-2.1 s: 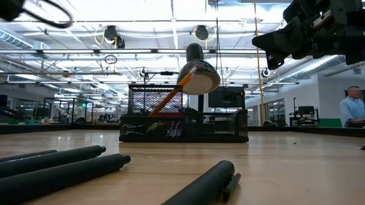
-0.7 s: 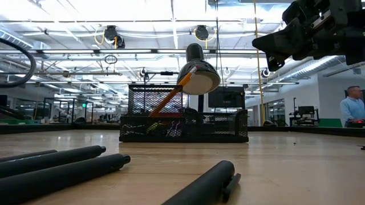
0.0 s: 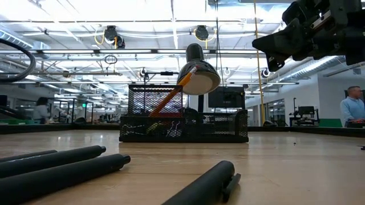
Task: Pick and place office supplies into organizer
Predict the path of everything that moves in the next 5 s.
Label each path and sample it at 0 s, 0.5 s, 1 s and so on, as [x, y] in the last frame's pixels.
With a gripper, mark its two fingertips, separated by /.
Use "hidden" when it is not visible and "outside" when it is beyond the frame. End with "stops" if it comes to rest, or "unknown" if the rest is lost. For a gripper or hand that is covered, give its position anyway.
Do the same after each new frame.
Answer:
red-handled scissors: hidden [7, 121] [81, 33] [149, 28] [171, 36] [173, 34] [176, 33] [173, 47] [170, 60] [168, 61] [157, 76]
black mesh organizer: [180, 118] [180, 118] [180, 118] [180, 118] [180, 118] [187, 118] [195, 117] [176, 118] [157, 118] stops
yellow pencil: [168, 98] [168, 98] [168, 98] [168, 98] [168, 98] [174, 97] [179, 96] [164, 95] [149, 94] [152, 96] [153, 96]
robot's left gripper: outside [2, 125]/[3, 125] [111, 17]/[111, 16] [168, 10]/[168, 9] [178, 21]/[178, 20] [182, 23]/[183, 22] [184, 9]/[184, 8] [184, 21]/[184, 20] [186, 46]/[186, 44] [184, 38]/[184, 36] [170, 62]/[171, 61]

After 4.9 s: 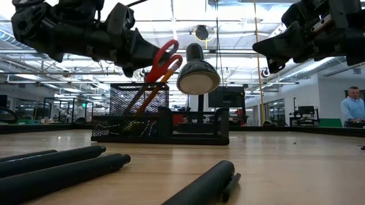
red-handled scissors: [156, 73] [160, 88] [160, 87] stops
black mesh organizer: [157, 118] [163, 118] [163, 118] [163, 118] [163, 118] [165, 118] [167, 118] stops
robot's left gripper: [170, 57]/[170, 56] [175, 75]/[175, 74] [173, 62]/[174, 56] [146, 71]/[147, 70] [135, 94]/[135, 94] [136, 104]/[136, 104] [134, 100]/[134, 100] [132, 85]/[132, 85] [99, 56]/[99, 56] [77, 81]/[77, 81] [120, 76]/[130, 59]

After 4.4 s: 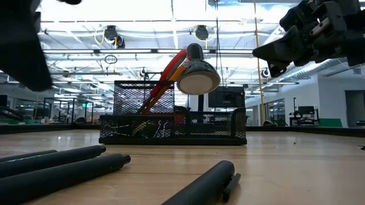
black pen: [57, 178] [57, 178] [57, 178] [63, 180] [69, 184] [70, 183] [56, 177] [66, 145] [97, 94] [127, 44] [151, 21]
black pen: [48, 161] [48, 161] [48, 161] [48, 161] [48, 161] [48, 161] [49, 160] [53, 157] [56, 156] [58, 155] [59, 155]
black pen: [24, 157] [24, 157] [24, 157] [24, 157] [24, 157] [24, 157] [24, 157] [21, 155] [15, 152] [9, 150] [6, 149]
robot's left gripper: [58, 84]/[58, 84] [122, 75]/[129, 65] [119, 99]/[137, 67] [112, 153]/[128, 140] outside outside [109, 192]/outside [98, 204]/outside [173, 150]/[173, 150] [229, 64]/[229, 63] outside
robot's right gripper: [253, 52]/[253, 52] [254, 44]/[254, 44] [254, 43]/[254, 43] [254, 43]/[254, 43] [254, 44]/[254, 44] [254, 44]/[254, 44] [255, 50]/[255, 50] stops

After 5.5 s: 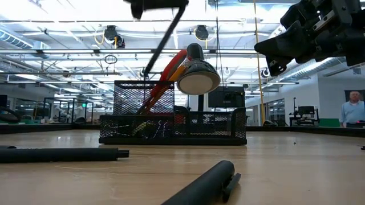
black pen: [165, 39] [169, 48] [163, 58] [160, 78] [148, 85] [141, 93] [140, 96] [148, 100] stops
robot's left gripper: [188, 2]/[188, 2] [190, 12]/[190, 12] [186, 28]/[186, 28] [187, 48]/[187, 48] [172, 52]/[172, 52] [158, 63]/[158, 62] [157, 72]/[158, 69] [165, 67]/[167, 61] [85, 51]/[72, 40] outside outside
robot's right gripper: [255, 47]/[255, 47] [254, 42]/[254, 42] [254, 42]/[254, 42] [254, 43]/[254, 43] [257, 41]/[257, 41] [257, 38]/[257, 38] [257, 37]/[257, 37] [257, 38]/[257, 38] [260, 46]/[260, 46] [261, 40]/[261, 40] [261, 40]/[261, 40]

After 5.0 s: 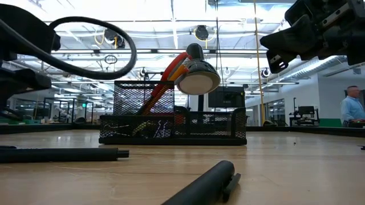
black pen: [6, 149] [17, 148] [27, 147] [70, 97] [136, 8] [155, 48] [155, 79] [150, 93] [148, 99] stops
robot's left gripper: outside [24, 165]/outside [30, 165]/[25, 167] [108, 91]/[107, 90] outside [163, 31]/[163, 31] [169, 67]/[169, 67] [167, 80]/[167, 79] [166, 79]/[167, 76] [143, 45]/[143, 37] [108, 97]/[99, 88]

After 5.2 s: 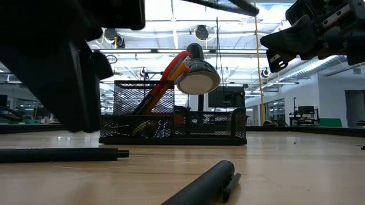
black pen: [59, 155] [59, 155] [64, 159] [86, 3] [151, 22] [159, 67] [153, 76] [146, 79] [145, 89] [146, 96] [148, 99]
robot's left gripper: [102, 130]/[88, 124] [96, 189]/[80, 201] [100, 187]/[96, 190] outside outside [181, 44]/[181, 43] [164, 58]/[164, 57] [160, 54]/[161, 53] [161, 70]/[162, 69] [162, 76]/[163, 75] [161, 77]/[164, 74]

